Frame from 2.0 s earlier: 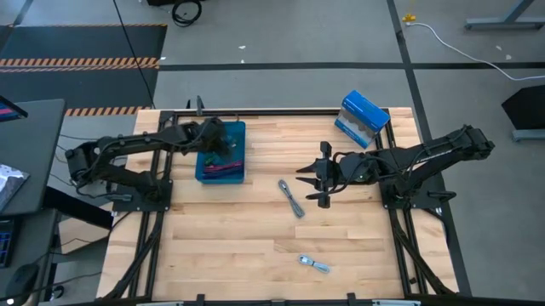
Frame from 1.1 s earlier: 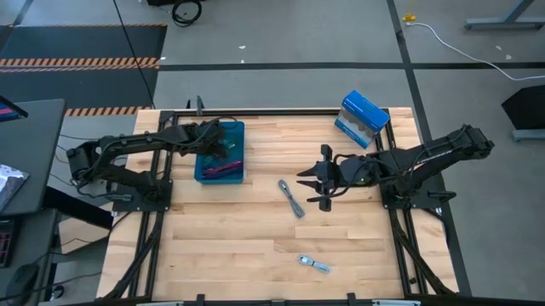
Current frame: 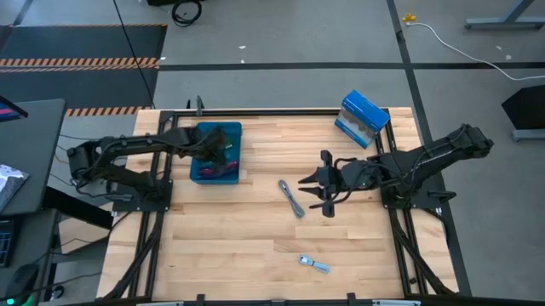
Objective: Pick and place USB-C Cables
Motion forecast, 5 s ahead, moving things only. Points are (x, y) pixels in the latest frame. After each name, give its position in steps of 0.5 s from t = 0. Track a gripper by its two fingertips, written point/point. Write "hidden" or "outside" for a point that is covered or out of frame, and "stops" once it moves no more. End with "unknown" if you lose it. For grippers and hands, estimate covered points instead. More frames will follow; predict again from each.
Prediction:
gray bundled cable: (291, 198) (291, 198) (291, 198) (291, 198) (291, 198) (291, 198) (291, 198) (291, 194) (289, 187) (288, 180) (271, 156)
robot's left gripper: (213, 151)/(222, 161) (212, 157)/(219, 169) (211, 149)/(219, 161) (232, 149)/(238, 162) (255, 170)/(256, 185) (273, 173)/(270, 187) (287, 184)/(283, 194) (290, 184)/(287, 193) (288, 189)/(285, 196) (281, 189)/(280, 190) (262, 159)/(262, 161)
robot's right gripper: (299, 189)/(299, 183) (300, 195)/(300, 189) (302, 200)/(301, 194) (305, 204)/(305, 198) (305, 222)/(303, 216) (307, 224)/(305, 217) (306, 221)/(304, 215) (308, 223)/(306, 217) stops

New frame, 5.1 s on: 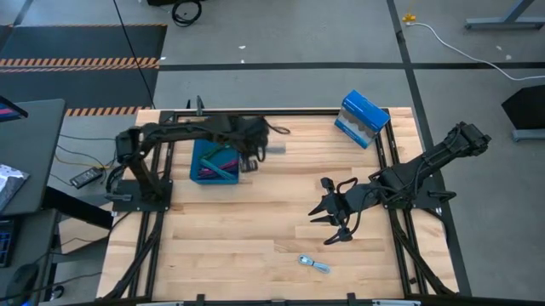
gray bundled cable: (265, 149) (238, 135) (224, 140) (219, 145) (221, 150) (221, 150) (221, 150) hidden (221, 150) stops
robot's left gripper: (256, 153)/(256, 154) (230, 139)/(230, 140) (212, 148)/(213, 148) (212, 148)/(215, 150) (211, 146)/(218, 153) (217, 141)/(225, 150) (246, 144)/(251, 157) (248, 153)/(253, 166) (249, 167)/(254, 180) (249, 169)/(254, 183) (249, 171)/(254, 184)
robot's right gripper: (311, 222)/(309, 216) (313, 220)/(312, 214) (313, 217)/(311, 211) (311, 216)/(310, 210) (311, 216)/(310, 210) (311, 216)/(310, 210) (325, 230)/(324, 225) (327, 265)/(326, 259) (323, 282)/(321, 269) (321, 276)/(320, 264) (323, 270)/(323, 258)

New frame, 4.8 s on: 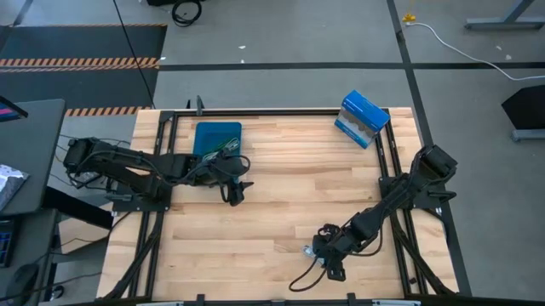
white bundled cable: (318, 256) (318, 254) (311, 244) (282, 208) (270, 192) (263, 182) hidden hidden hidden hidden hidden
robot's left gripper: (249, 170)/(254, 183) (249, 171)/(254, 184) (249, 175)/(253, 187) (251, 177)/(254, 190) (251, 176)/(255, 192) (255, 169)/(260, 185) (255, 170)/(256, 172) (246, 145)/(247, 147) (217, 138)/(218, 139) (204, 136)/(209, 139) (211, 137)/(221, 144)
robot's right gripper: (323, 269)/(322, 257) (321, 262)/(322, 252) (314, 247)/(314, 246) (283, 210)/(283, 210) (275, 188)/(275, 188) (267, 186)/(267, 186) (266, 174)/(267, 172) (269, 162)/(270, 155) (272, 156)/(274, 145) stops

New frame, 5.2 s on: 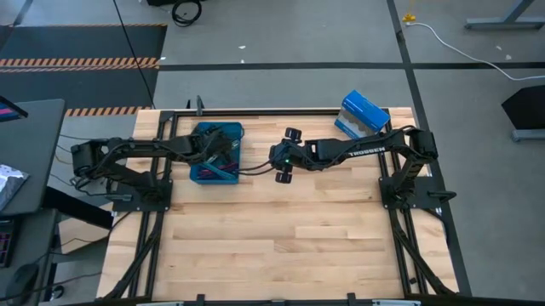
robot's left gripper: (218, 137)/(227, 145) (251, 153)/(256, 165) (268, 173)/(267, 187) (269, 170)/(268, 180) (255, 163)/(255, 168) (234, 165)/(234, 165) (224, 169)/(224, 169) (225, 173)/(225, 173) (225, 173)/(225, 173) (216, 172)/(216, 172) (213, 171)/(213, 171)
robot's right gripper: (274, 158)/(276, 148) (280, 162)/(283, 152) (286, 178)/(287, 168) (281, 178)/(281, 168) (294, 167)/(294, 163) (319, 164)/(319, 164) (327, 172)/(327, 172) (333, 172)/(333, 172) (338, 174)/(338, 174) stops

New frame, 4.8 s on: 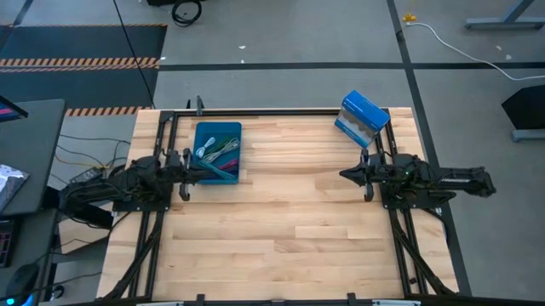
robot's right gripper: (340, 173)/(340, 173) (340, 173)/(340, 172) (339, 176)/(339, 175) (339, 176)/(339, 175) (339, 176)/(339, 175) (341, 168)/(341, 167) (315, 164)/(315, 164) (257, 175)/(257, 175) (260, 171)/(255, 166) (241, 174)/(234, 165) (243, 176)/(235, 169)

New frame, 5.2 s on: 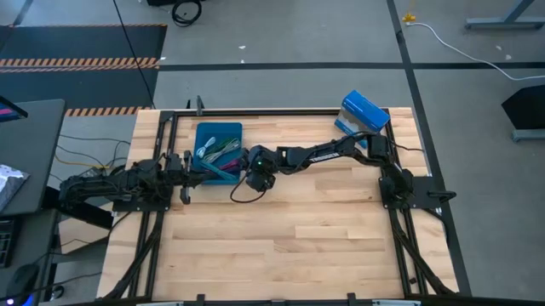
blue plastic bin: (217, 154) (236, 169) (250, 169) (250, 168) (253, 170) (262, 173) (273, 178) (278, 180) stops
gray bundled cable: (222, 151) (241, 168) (255, 168) (254, 167) (257, 168) (266, 171) (275, 175) (280, 177) (280, 179) (280, 180) hidden
white bundled cable: (206, 147) (228, 156) (250, 152) (249, 151) (253, 153) (268, 159) (285, 166) (292, 169) (292, 171) (293, 173) hidden
teal bundled cable: (217, 170) (230, 185) (240, 183) (240, 182) (243, 183) (250, 181) (259, 179) (262, 179) stops
purple bundled cable: (219, 169) (231, 184) (243, 182) (243, 181) (246, 182) (253, 182) (262, 181) (265, 182) stops
green bundled cable: (217, 150) (238, 165) (253, 165) (252, 164) (255, 165) (265, 169) (277, 172) (281, 175) (282, 177) (282, 178) hidden
robot's right gripper: (245, 177)/(239, 171) (249, 199)/(247, 196) (251, 200)/(249, 196) (265, 190)/(260, 181) (273, 185)/(270, 179) (279, 199)/(279, 198) (278, 203)/(278, 203) (282, 209)/(282, 209) (282, 211)/(282, 210) (278, 214)/(278, 206) (282, 193)/(282, 185)

